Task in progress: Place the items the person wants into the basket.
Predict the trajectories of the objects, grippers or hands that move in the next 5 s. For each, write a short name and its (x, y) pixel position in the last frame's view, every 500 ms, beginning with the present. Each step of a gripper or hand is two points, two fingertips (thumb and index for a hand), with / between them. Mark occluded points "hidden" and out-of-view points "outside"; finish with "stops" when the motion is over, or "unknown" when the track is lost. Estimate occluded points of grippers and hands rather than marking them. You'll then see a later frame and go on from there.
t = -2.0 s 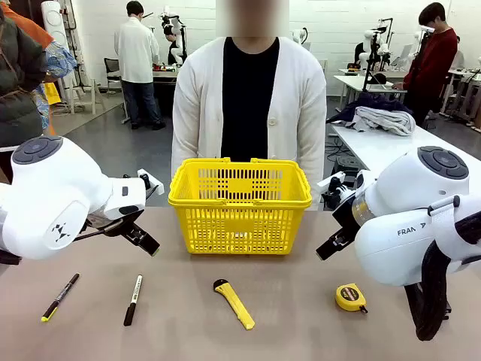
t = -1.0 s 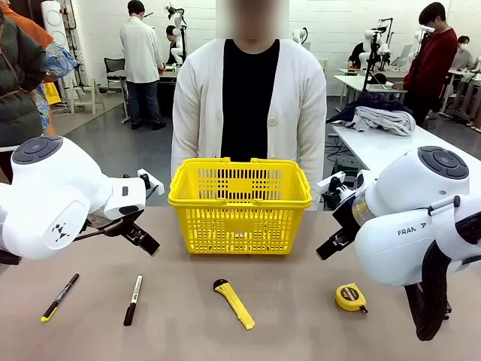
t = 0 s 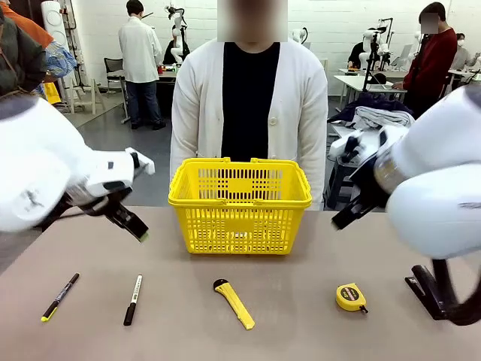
person's hand: outside outside outside outside outside outside outside outside (92, 250)/(72, 272) (98, 247)/(78, 267) (103, 245)/(82, 264)
robot's left gripper: (142, 235)/(118, 218) (137, 185)/(110, 165) (138, 180)/(111, 160) (136, 164)/(116, 152) (30, 137)/(44, 138) outside outside outside outside outside outside
robot's right gripper: (362, 202)/(334, 222) (401, 169)/(367, 191) (399, 173)/(366, 194) (397, 181)/(377, 200) outside outside outside stops

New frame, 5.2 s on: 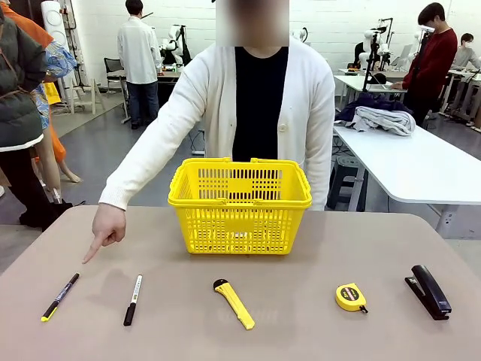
person's hand: (104, 244)/(83, 262) (105, 246)/(85, 264) (131, 227)/(117, 243) (157, 208)/(149, 221) (172, 196)/(168, 208) outside outside outside outside outside outside
robot's left gripper: outside (18, 241)/outside (54, 263)/(34, 243) (64, 267)/(41, 250) (64, 266)/(42, 248) (84, 276)/(58, 262) (83, 283)/(52, 272) (82, 285)/(51, 276) (83, 288)/(51, 280) (74, 292)/(62, 289) (72, 289)/(67, 288)

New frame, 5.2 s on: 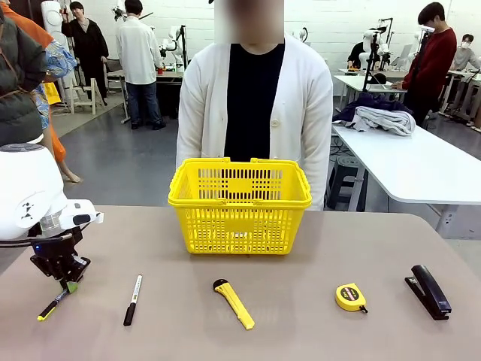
black and yellow highlighter pen: (59, 299) (56, 296) (30, 245) (30, 230) (43, 214) (108, 191) (174, 168) (205, 162) (213, 167) (222, 173) (224, 188)
robot's left gripper: (72, 289)/(67, 288) (71, 285)/(67, 284) (45, 243)/(42, 241) (41, 215)/(39, 213) (41, 216)/(39, 214) (124, 168)/(123, 165) (198, 157)/(198, 154) (230, 170)/(230, 168) (233, 174)/(234, 172) (234, 175)/(234, 173) (232, 197)/(233, 195)

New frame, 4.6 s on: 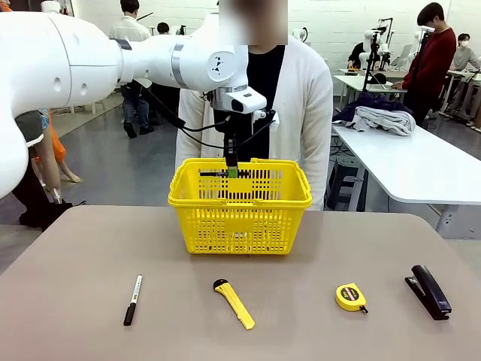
black and yellow highlighter pen: (223, 174) (224, 192) (225, 209) (225, 235) stops
robot's left gripper: (234, 178)/(234, 176) (232, 201)/(233, 199) (234, 217)/(235, 213) (234, 215)/(236, 207) (233, 217)/(237, 206) (227, 194)/(232, 184) (193, 144)/(196, 133) (123, 186)/(125, 168) (109, 211)/(111, 188) stops

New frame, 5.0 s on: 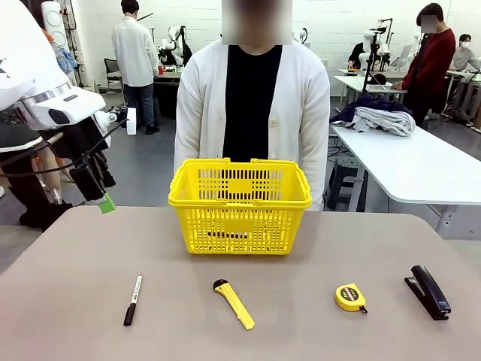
person's hand: outside outside outside outside outside outside (216, 145)/(226, 146) (218, 165)/(227, 171) (220, 199)/(228, 212) (223, 232)/(229, 253) (224, 239)/(229, 261)
robot's left gripper: (109, 209)/(112, 187) (102, 203)/(105, 181) outside outside outside stops

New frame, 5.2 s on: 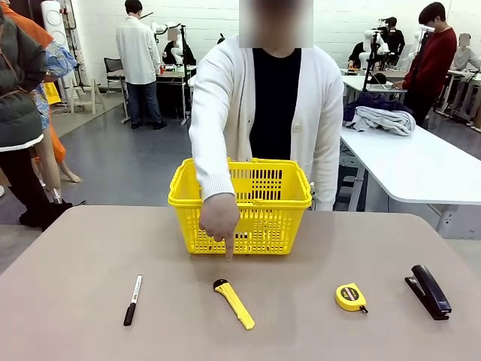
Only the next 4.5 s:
person's hand: (225, 238)/(229, 260) (228, 234)/(233, 255) (230, 230)/(237, 250) (230, 196)/(239, 211) (227, 150)/(238, 156) outside outside outside outside outside
robot's left gripper: outside (72, 165)/(69, 150) (147, 214)/(127, 192) (151, 217)/(129, 196) (152, 218)/(130, 197) (205, 252)/(170, 234) (230, 281)/(190, 271) (245, 280)/(207, 277) (249, 281)/(211, 279) (248, 285)/(210, 285)

